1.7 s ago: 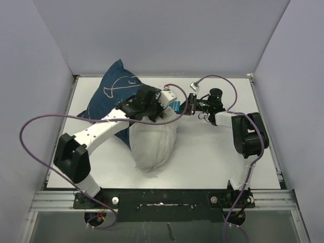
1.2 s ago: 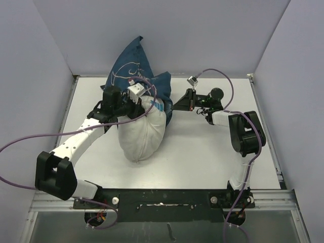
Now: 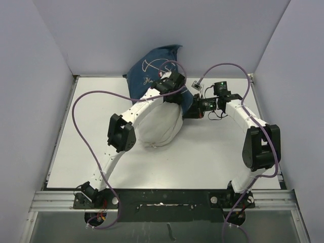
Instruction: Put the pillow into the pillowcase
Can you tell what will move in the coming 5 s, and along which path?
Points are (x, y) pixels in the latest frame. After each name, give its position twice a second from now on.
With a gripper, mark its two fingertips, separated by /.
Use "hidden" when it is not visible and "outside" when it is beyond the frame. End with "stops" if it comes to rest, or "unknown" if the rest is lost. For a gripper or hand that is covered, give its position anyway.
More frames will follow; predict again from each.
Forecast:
white pillow: (157, 108) (156, 107) (154, 107) (152, 106) (150, 103) (148, 102) (147, 103) (147, 103) (147, 104) (148, 100) (149, 97)
dark blue embroidered pillowcase: (156, 79) (154, 79) (152, 80) (150, 82) (148, 84) (146, 86) (145, 87) (145, 87) (145, 87) (145, 86) (145, 84)
robot's left gripper: (175, 104)/(176, 103) (172, 104)/(173, 103) (178, 103)/(188, 99) (174, 95)/(174, 95) (175, 91)/(175, 91) (174, 103)/(179, 102) (169, 98)/(182, 97) (168, 90)/(179, 98) (163, 89)/(176, 90) (162, 97)/(172, 110) (165, 110)/(167, 113)
robot's right gripper: (182, 117)/(183, 117) (174, 116)/(174, 115) (182, 116)/(183, 116) (182, 112)/(183, 112) (175, 103)/(175, 103) (171, 112)/(171, 112) (174, 109)/(174, 109) (175, 108)/(175, 108) stops

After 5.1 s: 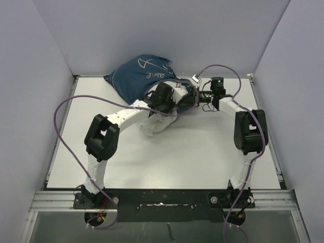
white pillow: (149, 96) (153, 94) (153, 94) (152, 93) (148, 93) (146, 92) (143, 93) (141, 93) (141, 94) (141, 96) (141, 99)
dark blue embroidered pillowcase: (145, 84) (148, 87) (147, 88) (147, 88) (147, 90) (140, 88) (132, 90) (130, 91) (130, 91) (130, 92) (128, 94)
robot's left gripper: (169, 109)/(169, 110) (175, 102)/(176, 102) (174, 103)/(175, 102) (173, 100)/(174, 100) (169, 102)/(169, 102) (175, 93)/(180, 90) (170, 90)/(170, 90) (168, 90)/(171, 91) (163, 62)/(169, 66) (171, 99)/(171, 99) (168, 97)/(172, 100)
robot's right gripper: (178, 106)/(178, 106) (179, 107)/(179, 107) (179, 115)/(179, 115) (176, 110)/(176, 109) (165, 108)/(165, 108) (171, 96)/(171, 96) (174, 93)/(175, 93) (173, 93)/(174, 93) (173, 96)/(174, 96) (176, 86)/(176, 87) (174, 96)/(174, 96)

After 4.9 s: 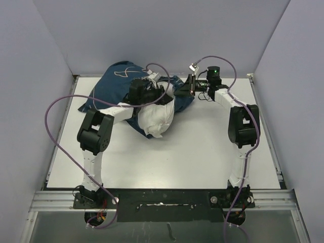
white pillow: (142, 99) (136, 100) (134, 99) (134, 97) (133, 93) (132, 90) (131, 90) (134, 88) (137, 85) (140, 85) (137, 83)
dark blue embroidered pillowcase: (129, 94) (119, 95) (116, 94) (117, 93) (120, 91) (123, 89) (123, 88) (126, 86) (129, 84) (128, 83) (122, 83)
robot's left gripper: (171, 99)/(175, 101) (159, 93)/(163, 95) (168, 112)/(177, 128) (156, 111)/(159, 121) (146, 101)/(147, 102) (151, 100)/(153, 100) (150, 99)/(151, 98) (156, 95)/(157, 94) (156, 91)/(158, 90) (173, 94)/(174, 94) (171, 91)/(172, 91)
robot's right gripper: (174, 94)/(175, 94) (170, 98)/(170, 98) (170, 97)/(170, 97) (170, 96)/(170, 96) (174, 94)/(174, 94) (171, 97)/(171, 97) (171, 101)/(172, 101) (165, 103)/(165, 103) (174, 90)/(174, 90) (183, 90)/(184, 90) (192, 95)/(199, 94)

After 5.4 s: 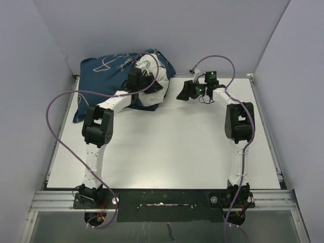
white pillow: (131, 82) (130, 82) (129, 83) (130, 84) (134, 90) (151, 97) (151, 97) (145, 101) (140, 107) stops
dark blue embroidered pillowcase: (116, 83) (116, 83) (116, 84) (118, 86) (125, 93) (141, 98) (143, 96) (139, 100) (133, 109) (133, 111) (133, 112)
robot's left gripper: (161, 87)/(162, 87) (160, 84)/(161, 84) (158, 83)/(159, 83) (157, 84)/(158, 83) (158, 85)/(159, 85) (175, 98)/(177, 98) (180, 103)/(181, 102) (184, 112)/(186, 112) (171, 112)/(181, 118) (171, 103)/(176, 105) (163, 86)/(166, 89)
robot's right gripper: (177, 98)/(184, 95) (169, 90)/(176, 87) (160, 92)/(166, 89) (160, 90)/(165, 87) (168, 99)/(168, 98) (189, 114)/(189, 114) (180, 116)/(180, 116) (190, 105)/(190, 105) (185, 115)/(185, 115) stops

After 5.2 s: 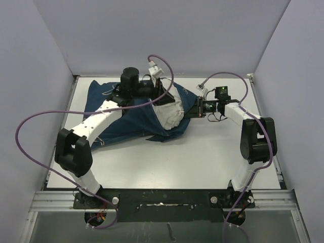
white pillow: (141, 110) (139, 108) (138, 109) (138, 108) (139, 111) (138, 122) (135, 130) (136, 130) (136, 129) (138, 124) (143, 112)
dark blue embroidered pillowcase: (133, 112) (131, 111) (130, 112) (129, 112) (129, 115) (129, 127) (125, 133) (125, 134) (125, 133) (130, 128) (140, 113)
robot's left gripper: (174, 98)/(175, 100) (175, 122)/(176, 122) (170, 116)/(178, 120) (168, 112)/(176, 121) (155, 71)/(166, 73) (162, 113)/(163, 113) (156, 106)/(165, 109) (149, 100)/(155, 100) (131, 109)/(139, 109) (136, 107)/(136, 107) (160, 79)/(161, 79)
robot's right gripper: (184, 116)/(185, 116) (183, 116)/(183, 116) (180, 113)/(181, 113) (180, 113)/(180, 114) (180, 116)/(181, 116) (185, 103)/(185, 103) (173, 116)/(173, 116) (179, 122)/(179, 121) (178, 123)/(179, 123) (179, 122)/(179, 122) (182, 105)/(182, 105)

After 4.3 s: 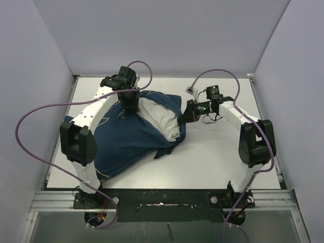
white pillow: (137, 129) (142, 116) (146, 107) (145, 106) (142, 106) (142, 105) (140, 104) (133, 104) (131, 109) (131, 111) (131, 112)
dark blue embroidered pillowcase: (126, 133) (136, 118) (145, 109) (142, 108) (142, 107) (141, 107) (140, 106) (136, 107) (131, 112) (129, 113) (129, 114)
robot's left gripper: (133, 111)/(137, 111) (149, 87)/(149, 87) (169, 87)/(177, 87) (183, 107)/(184, 107) (182, 118)/(182, 118) (167, 104)/(175, 104) (170, 102)/(171, 102) (173, 111)/(177, 112) (147, 94)/(155, 96) (145, 106)/(151, 107) (140, 105)/(149, 108)
robot's right gripper: (179, 122)/(179, 122) (179, 113)/(179, 113) (187, 108)/(188, 108) (189, 110)/(189, 110) (185, 113)/(185, 113) (183, 104)/(183, 104) (178, 102)/(179, 102) (179, 95)/(179, 95) (174, 99)/(174, 99) (168, 98)/(168, 98) (169, 100)/(169, 100)

